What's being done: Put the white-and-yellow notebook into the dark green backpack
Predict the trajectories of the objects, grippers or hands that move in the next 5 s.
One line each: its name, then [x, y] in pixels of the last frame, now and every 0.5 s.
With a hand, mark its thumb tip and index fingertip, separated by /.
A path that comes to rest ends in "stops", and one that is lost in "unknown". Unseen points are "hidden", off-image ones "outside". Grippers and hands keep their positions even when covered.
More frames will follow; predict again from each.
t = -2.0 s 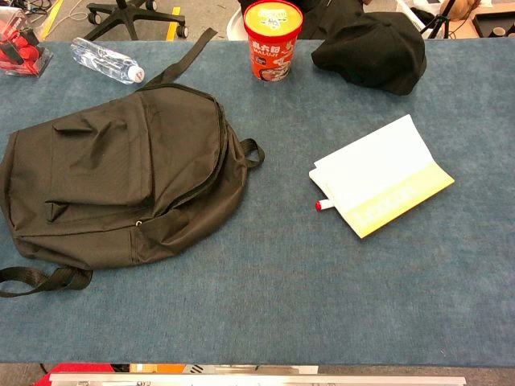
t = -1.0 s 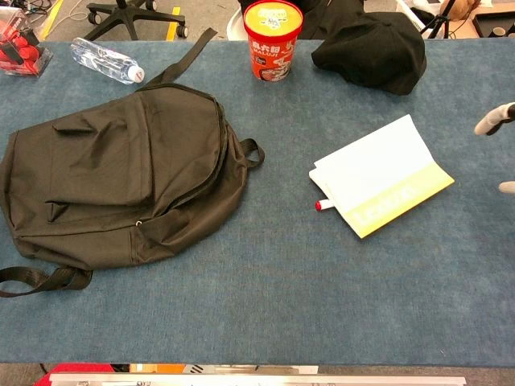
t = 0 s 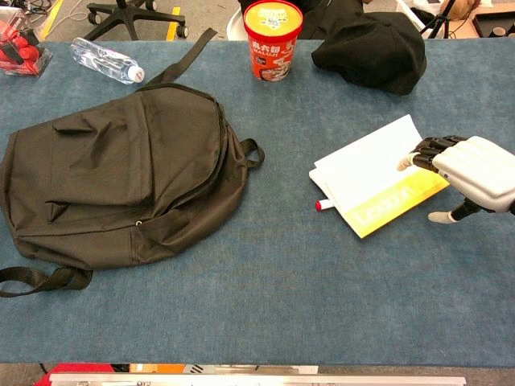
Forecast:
white-and-yellow notebook: [381, 176] [380, 178] [377, 175] [369, 158] [364, 150] [372, 139] [378, 114] [400, 82] [435, 63] [448, 67] [450, 68]
left robot hand: outside outside outside outside outside outside outside [23, 150]/[48, 99] [102, 186]/[139, 144] [154, 197]/[194, 152] [180, 208]/[222, 153]
right robot hand: [430, 217]/[399, 169] [415, 211]/[385, 166] [405, 202]/[381, 166] [398, 175]/[378, 152] [395, 158]/[385, 151] [404, 149]/[403, 140] [407, 127]/[410, 117] [435, 94]/[438, 83] [482, 76]/[490, 65] [498, 82]/[506, 71] [501, 83]/[509, 72]

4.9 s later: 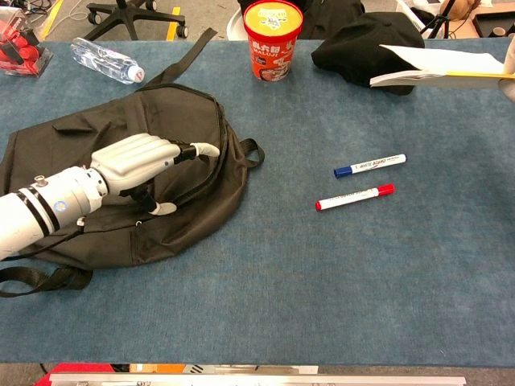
white-and-yellow notebook: [450, 68] [452, 68] [452, 68] [455, 68] [457, 68] [455, 68] [455, 63] [435, 62] [396, 75] [346, 96] [283, 117]
dark green backpack: [126, 179] [126, 179] [126, 179] [126, 179] [126, 178] [126, 178] [126, 177] [127, 171] [149, 163] [175, 162] [175, 161]
left robot hand: [175, 207]/[217, 154] [195, 208]/[233, 149] [190, 205]/[225, 143] [192, 205]/[226, 144] [194, 194]/[221, 133] [186, 165]/[203, 128] [173, 142]/[179, 129] [154, 108]/[153, 101] [164, 85]/[160, 78] [192, 83]/[187, 76] [192, 79]/[188, 72]
right robot hand: [501, 83]/[508, 72] [504, 83]/[511, 72] [504, 82]/[512, 72] [508, 82]/[513, 71] [510, 83]/[513, 71] [507, 82]/[513, 70] [507, 78]/[513, 65] [485, 77]/[491, 65] [436, 88]/[440, 78] [383, 109]/[385, 98] [318, 129]/[315, 119]

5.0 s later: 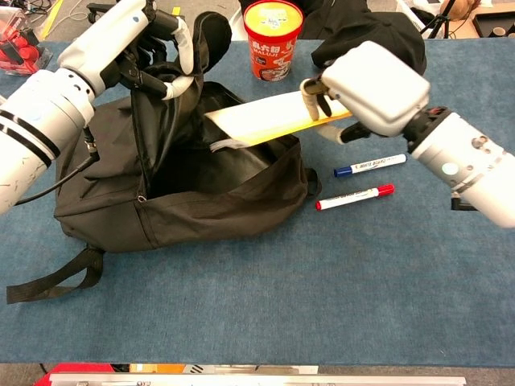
white-and-yellow notebook: [283, 117] [244, 133] [226, 134] [211, 135] [206, 136] [199, 136] [203, 145] [206, 148] [210, 158] [213, 170] hidden
dark green backpack: [175, 161] [175, 160] [173, 158] [172, 155] [171, 152] [171, 149] [169, 148] [169, 149] [172, 158] [177, 177] [178, 182]
left robot hand: [192, 79]/[188, 72] [190, 76]/[187, 68] [184, 69]/[181, 62] [175, 60]/[173, 52] [167, 54]/[167, 43] [157, 48]/[163, 30] [147, 42]/[156, 22] [137, 45]/[147, 23] [137, 67]/[150, 44] [159, 117]/[183, 81] [167, 140]/[195, 68]
right robot hand: [318, 129]/[315, 119] [278, 136]/[278, 129] [255, 138]/[254, 130] [240, 139]/[239, 131] [237, 141]/[235, 133] [227, 144]/[225, 137] [223, 144]/[207, 129] [232, 146]/[190, 105] [277, 125]/[229, 70] [377, 66]/[338, 0] [449, 44]/[471, 0]

